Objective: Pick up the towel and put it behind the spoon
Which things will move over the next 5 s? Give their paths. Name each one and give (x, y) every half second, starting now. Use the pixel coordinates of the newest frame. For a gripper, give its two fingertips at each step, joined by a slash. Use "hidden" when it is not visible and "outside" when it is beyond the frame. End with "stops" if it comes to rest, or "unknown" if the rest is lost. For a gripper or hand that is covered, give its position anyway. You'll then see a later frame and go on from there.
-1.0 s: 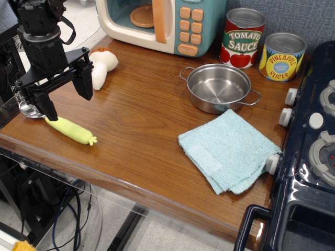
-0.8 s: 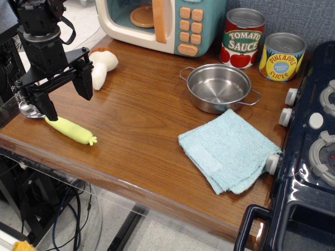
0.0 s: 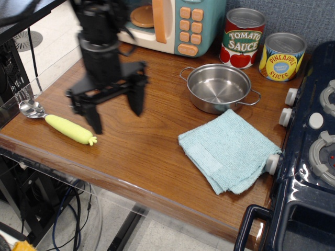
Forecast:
light blue towel: (229, 152) (229, 152) (229, 152) (229, 151) (214, 156) (194, 156) (148, 147) (134, 127) (133, 104) (135, 91) (139, 88)
black robot gripper: (98, 133)/(138, 115) (153, 143)/(195, 131) (205, 146)/(245, 143) (207, 153)/(247, 149) (192, 161)/(232, 155) (173, 162)/(211, 154) (128, 156)/(164, 145) (112, 134)/(145, 123) (111, 110)/(142, 101) (118, 96)/(147, 88) (121, 91)/(150, 83)

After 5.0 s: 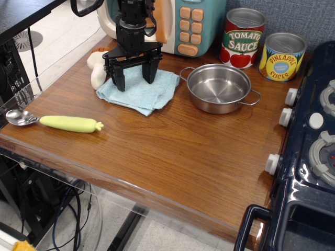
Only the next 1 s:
black robot gripper: (121, 91)/(150, 83) (121, 78)/(153, 69) (116, 67)/(149, 56)

